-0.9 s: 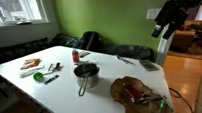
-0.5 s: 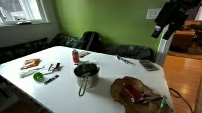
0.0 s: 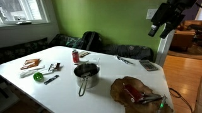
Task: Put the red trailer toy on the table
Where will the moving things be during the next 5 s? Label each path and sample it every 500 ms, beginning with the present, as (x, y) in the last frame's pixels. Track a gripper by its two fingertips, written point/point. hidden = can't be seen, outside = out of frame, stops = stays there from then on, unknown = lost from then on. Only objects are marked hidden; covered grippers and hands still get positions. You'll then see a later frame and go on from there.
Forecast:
red trailer toy: (133, 93) (133, 93) (133, 93) (133, 93) (133, 93) (133, 93) (133, 93) (134, 91) (128, 83) (129, 66) (134, 60)
gripper: (160, 38)/(150, 37) (151, 48)/(140, 48) (150, 55)/(139, 55) (150, 55)/(139, 56) (151, 72)/(138, 75) (150, 82)/(138, 87) (142, 90)/(132, 95) (136, 92)/(131, 95) (129, 81)/(123, 83) (129, 71)/(123, 72) (135, 62)/(130, 62)

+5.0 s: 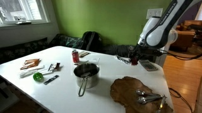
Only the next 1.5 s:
red trailer toy: (134, 60) (128, 62) (125, 60) (123, 61)
gripper: (135, 62)/(130, 62) (129, 65)/(123, 64) (128, 64)/(122, 62) (125, 63)/(120, 61)

